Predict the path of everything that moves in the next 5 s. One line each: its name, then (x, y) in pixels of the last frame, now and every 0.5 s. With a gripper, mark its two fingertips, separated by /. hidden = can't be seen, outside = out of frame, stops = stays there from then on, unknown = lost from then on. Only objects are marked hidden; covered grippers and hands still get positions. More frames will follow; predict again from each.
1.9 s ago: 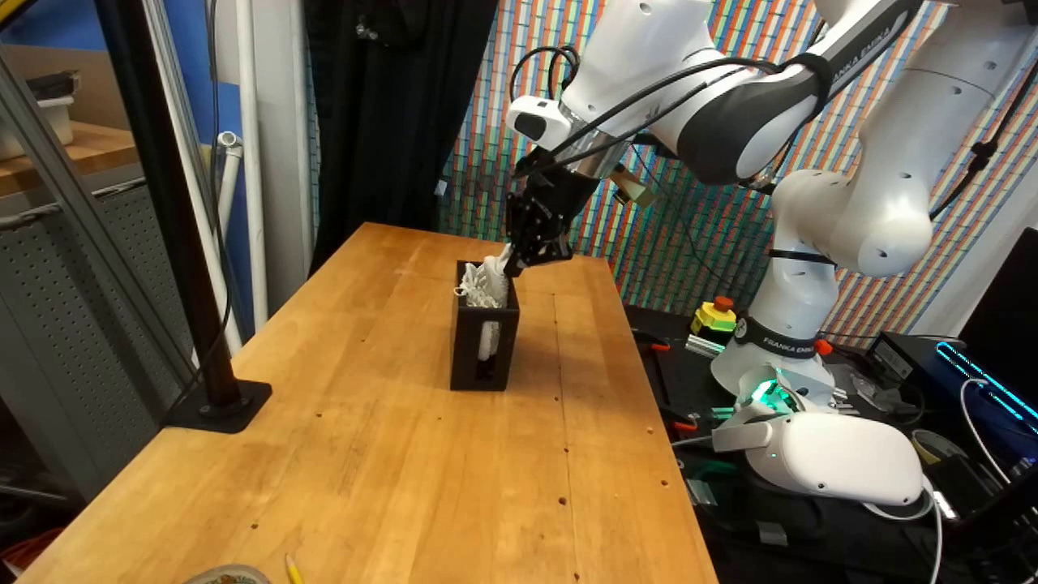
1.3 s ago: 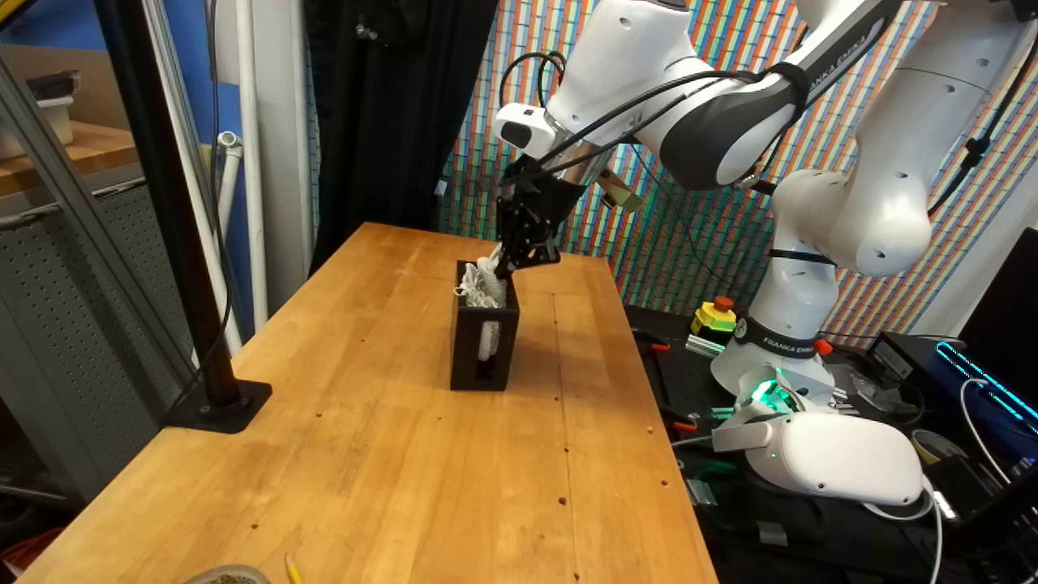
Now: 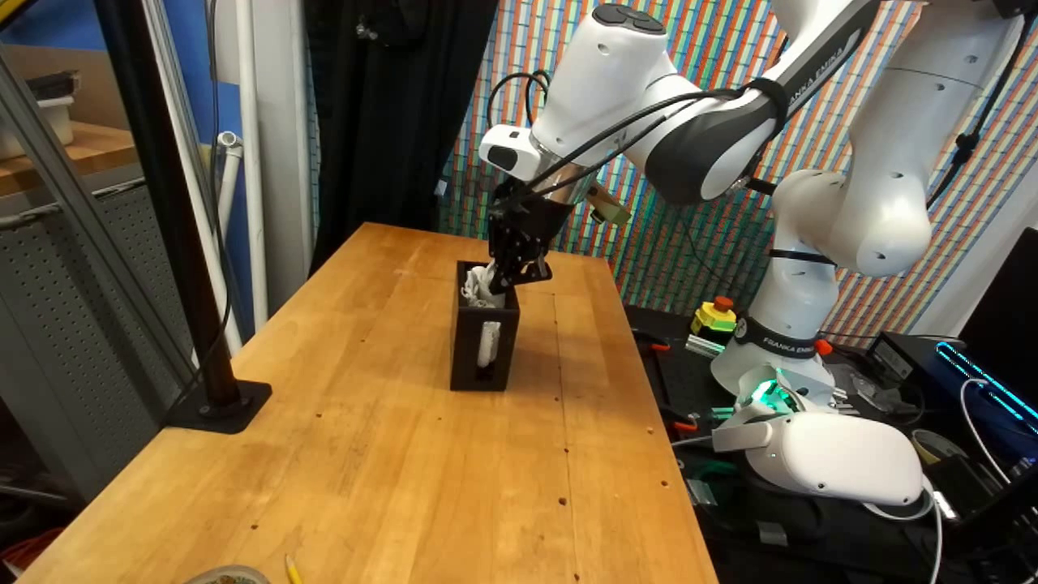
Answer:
black perforated box: (483, 324) (486, 326) (486, 326) (485, 326) (489, 325) (493, 323) (493, 321) (507, 287) (539, 307) (562, 345) (557, 356)
white cloth: (483, 310) (485, 313) (485, 317) (485, 320) (489, 325) (494, 331) (495, 330) (509, 295) (540, 314) (563, 350) (557, 360)
gripper: (494, 291)/(496, 293) (494, 308)/(496, 311) (486, 311)/(487, 313) (477, 316)/(479, 318) (488, 336)/(489, 338) (491, 337)/(492, 339) (486, 328)/(488, 331) (491, 284)/(492, 287) (521, 301)/(523, 303) (547, 345)/(549, 347) (541, 355)/(543, 357)

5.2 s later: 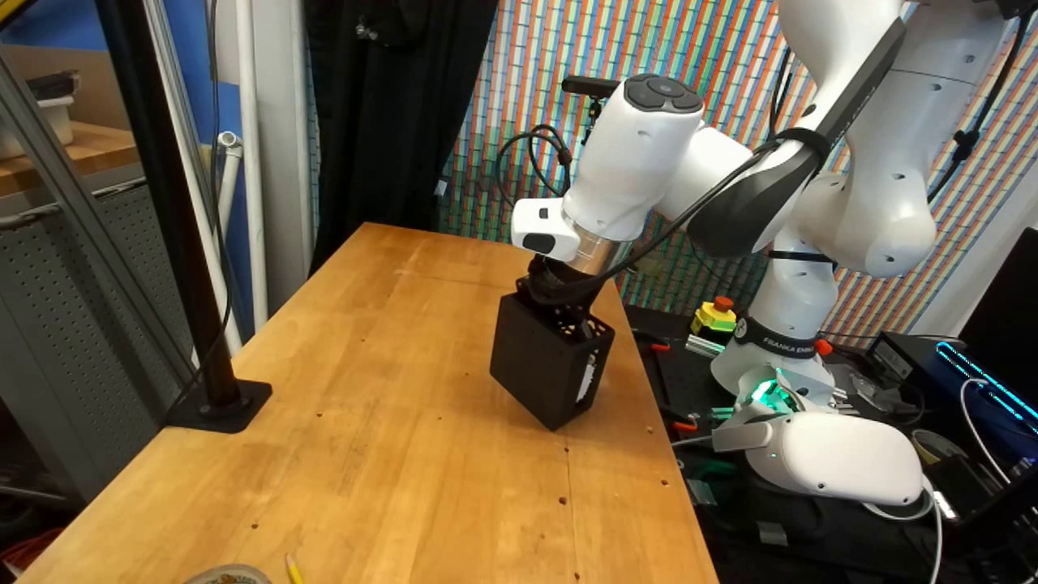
black perforated box: (551, 357) (530, 349) stops
white cloth: (551, 360) (532, 341) (532, 341) (532, 341) (532, 341) (532, 341) (532, 343) (532, 345) (532, 346) stops
gripper: (533, 350)/(535, 353) (510, 311)/(512, 313) (499, 272)/(501, 274) (495, 264)/(496, 266) (499, 273)/(501, 275) (506, 282)/(508, 285) (514, 297)/(516, 299) (521, 303)/(523, 306) (526, 314)/(528, 316) (532, 331)/(535, 333) (533, 340)/(535, 342)

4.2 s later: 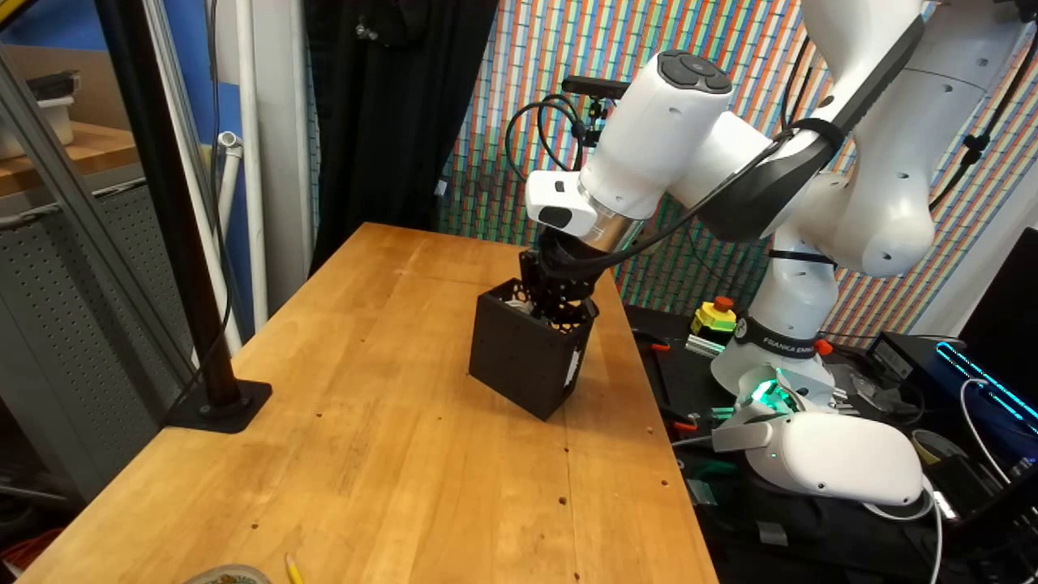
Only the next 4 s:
black perforated box: (530, 349) (530, 350) (529, 352) (528, 353) (518, 346) (511, 337) stops
white cloth: (532, 347) (531, 351) (530, 355) (528, 358) (518, 349) (511, 334) stops
gripper: (530, 323)/(532, 326) (534, 334)/(536, 336) (530, 345)/(532, 347) (521, 351)/(524, 353) (515, 345)/(517, 346) (504, 303)/(506, 305) (498, 247)/(500, 249) (499, 227)/(511, 241) (499, 227)/(512, 241)

